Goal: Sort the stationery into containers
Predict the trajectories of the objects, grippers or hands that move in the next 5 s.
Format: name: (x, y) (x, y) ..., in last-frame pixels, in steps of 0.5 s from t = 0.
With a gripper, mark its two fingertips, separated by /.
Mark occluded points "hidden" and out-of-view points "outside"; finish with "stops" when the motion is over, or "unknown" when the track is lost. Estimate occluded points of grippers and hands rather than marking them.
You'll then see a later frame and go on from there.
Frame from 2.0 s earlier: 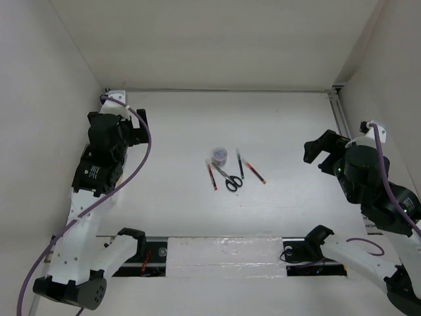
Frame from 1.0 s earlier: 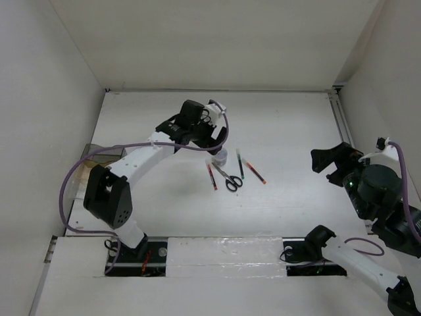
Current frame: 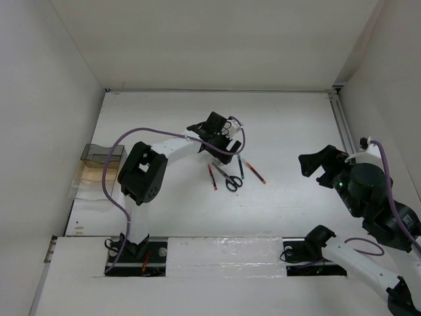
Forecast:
small clear jar of clips: (220, 156) (220, 151) (194, 128) (100, 125) (102, 146) (100, 153) (102, 155) (104, 155) stops
robot's left gripper: (216, 150)/(230, 161) (219, 150)/(228, 157) (196, 105)/(208, 109) (92, 118)/(106, 114) (93, 148)/(107, 145) (91, 152)/(104, 148) (96, 153)/(108, 148) (98, 155)/(110, 151) (90, 148)/(113, 141) (118, 118)/(144, 118) (188, 136)/(210, 143)
robot's right gripper: (301, 155)/(323, 163) (301, 155)/(323, 162) (300, 155)/(323, 162) (294, 151)/(318, 156) (281, 147)/(305, 151) (281, 147)/(304, 151) (280, 148)/(303, 151) (280, 147)/(303, 151) (278, 147)/(301, 151) (274, 146)/(297, 149) (284, 147)/(306, 152)

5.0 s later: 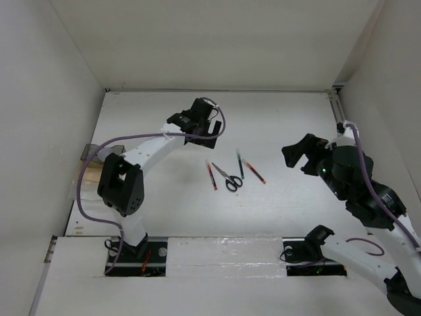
red pen: (211, 174) (211, 174) (211, 174) (211, 174) (207, 173) (192, 151) (138, 123) (109, 139) (97, 151) (98, 163) (102, 166)
robot's left gripper: (188, 136)/(210, 143) (193, 156)/(214, 162) (194, 162)/(215, 168) (198, 165)/(217, 172) (209, 168)/(211, 169) (194, 151)/(195, 151) (114, 115)/(115, 115) (97, 134)/(98, 133) (82, 151)/(83, 150) (93, 158)/(94, 157) (95, 159)/(96, 158)
robot's right gripper: (284, 147)/(306, 152) (287, 150)/(310, 155) (284, 149)/(307, 155) (285, 148)/(308, 154) (290, 149)/(313, 154) (290, 149)/(313, 154) (269, 154)/(291, 156) (261, 154)/(283, 155) stops

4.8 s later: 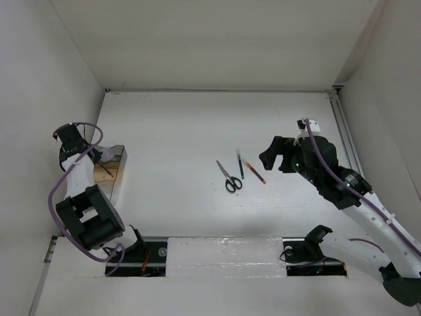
red pen: (101, 166) (103, 166) (103, 167) (102, 169) (101, 171) (101, 173) stops
robot's left gripper: (95, 160)/(95, 159) (96, 160)/(97, 159) (94, 161)/(95, 160) (92, 165)/(93, 164) (93, 167)/(94, 166) (94, 171)/(101, 160) (109, 138)/(132, 128) (131, 120)/(155, 126) (111, 114)/(141, 121) (115, 111)/(144, 117) (119, 113)/(147, 118)
robot's right gripper: (261, 155)/(283, 155) (261, 155)/(283, 155) (260, 156)/(282, 155) (259, 156)/(281, 156) (258, 156)/(280, 155) (258, 156)/(280, 155) (257, 155)/(279, 155) (246, 165)/(268, 166) (249, 166)/(267, 167) (253, 171)/(269, 171) (258, 174)/(262, 173)

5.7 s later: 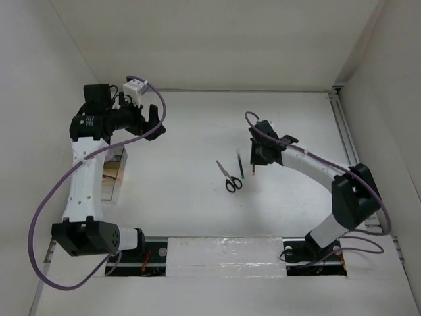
orange pen: (253, 159) (217, 151) (186, 147) (165, 143) (159, 139) (144, 140) (126, 146) hidden hidden (108, 171) (108, 171)
robot's left gripper: (146, 119)/(166, 129) (163, 121)/(175, 132) (165, 124)/(177, 133) (166, 123)/(175, 130) (171, 130)/(173, 131) (151, 129)/(152, 130) (132, 142)/(134, 145) (118, 154)/(119, 157) (107, 165)/(107, 168) (107, 172)/(108, 175) (109, 170)/(109, 172)
robot's right gripper: (253, 162)/(253, 162) (192, 153)/(192, 153) (171, 144)/(171, 144) (165, 147)/(165, 147) (162, 147)/(164, 146) (172, 159)/(182, 155) (190, 160)/(204, 154) (197, 165)/(213, 160) (196, 172)/(213, 166) (191, 176)/(209, 170) (188, 175)/(206, 169)

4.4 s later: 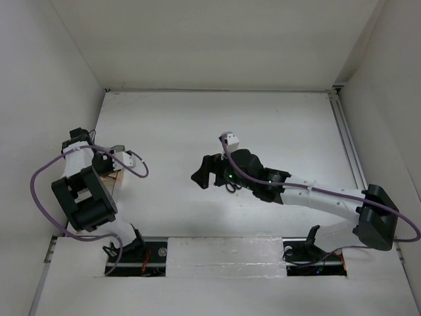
green pen: hidden hidden hidden hidden (240, 164) (240, 164) (241, 164) (235, 160) (206, 152) (182, 139) (169, 137)
robot's left gripper: (108, 172)/(108, 174) (108, 170)/(109, 172) (109, 168)/(110, 176) (108, 157)/(109, 168) (74, 107)/(101, 125) (77, 105)/(106, 114) (78, 106)/(107, 113) (135, 105)/(156, 115) (166, 115)/(174, 126) (172, 117)/(177, 127) (173, 122)/(175, 127)
robot's right gripper: (192, 176)/(210, 170) (188, 175)/(207, 169) (187, 176)/(206, 169) (186, 175)/(205, 169) (215, 155)/(236, 158) (230, 165)/(250, 168) (240, 168)/(247, 168) (240, 170)/(240, 170) (205, 154)/(205, 154) (179, 143)/(179, 143) (168, 142)/(168, 142)

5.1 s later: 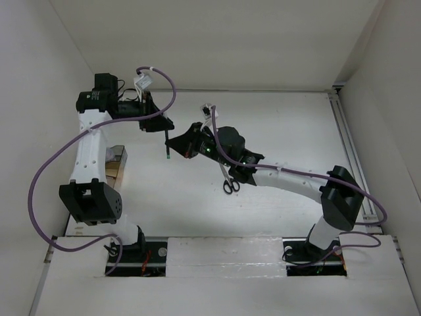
green pen: (166, 137) (150, 133) (130, 151) hidden hidden hidden (103, 170) stops
robot's left gripper: (173, 123)/(175, 126) (159, 126)/(161, 127) (131, 148)/(132, 150) (113, 152)/(114, 155) (108, 163)/(108, 165) (109, 169)/(109, 171) (109, 167)/(110, 174) (94, 121)/(111, 142) (109, 114)/(132, 128) (106, 113)/(130, 118) (98, 112)/(125, 116)
robot's right gripper: (166, 142)/(166, 142) (166, 153)/(180, 148) (190, 155)/(206, 149) (198, 166)/(216, 161) (203, 171)/(221, 166) (202, 172)/(220, 167) (200, 173)/(218, 168) (196, 162)/(217, 160) (237, 174)/(254, 176) (240, 184)/(255, 185) (243, 182)/(248, 182)

